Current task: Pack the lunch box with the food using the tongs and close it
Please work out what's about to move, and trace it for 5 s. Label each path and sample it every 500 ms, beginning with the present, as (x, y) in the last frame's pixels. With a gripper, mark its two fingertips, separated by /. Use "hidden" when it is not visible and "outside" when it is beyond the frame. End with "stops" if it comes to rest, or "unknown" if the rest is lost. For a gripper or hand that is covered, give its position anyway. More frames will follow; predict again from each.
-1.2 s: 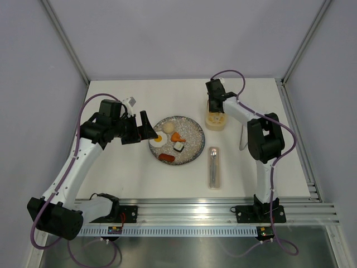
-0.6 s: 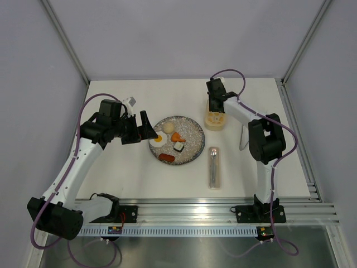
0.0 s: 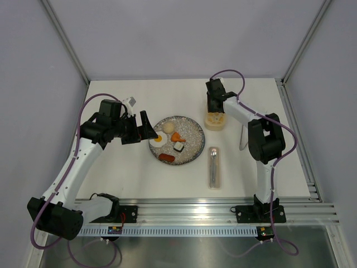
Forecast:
robot's right gripper: (212, 110)/(218, 109) (212, 104)/(225, 105) (216, 104)/(230, 108) (211, 106)/(225, 110) (217, 104)/(232, 108) (223, 102)/(223, 102) (220, 107)/(220, 107) (228, 101)/(228, 101) (229, 107)/(229, 107) (225, 109)/(225, 109) (228, 100)/(228, 100)

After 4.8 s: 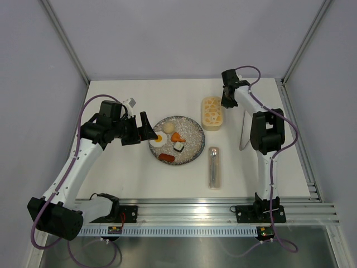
robot's left gripper: (141, 141)/(157, 137) (141, 141)/(157, 137) (141, 141)/(157, 137) (141, 142)/(157, 137) (141, 141)/(157, 137) (141, 141)/(157, 137) (141, 142)/(157, 137) (141, 143)/(157, 138) (141, 144)/(157, 140) (139, 143)/(156, 139) (133, 140)/(150, 137)
robot's right gripper: (227, 107)/(227, 107) (223, 99)/(223, 99) (220, 106)/(220, 106) (215, 98)/(215, 98) (209, 109)/(209, 109) (212, 105)/(212, 105) (210, 114)/(210, 114) (209, 96)/(209, 96) (210, 101)/(210, 101) (216, 92)/(232, 94) (240, 126)/(260, 132)

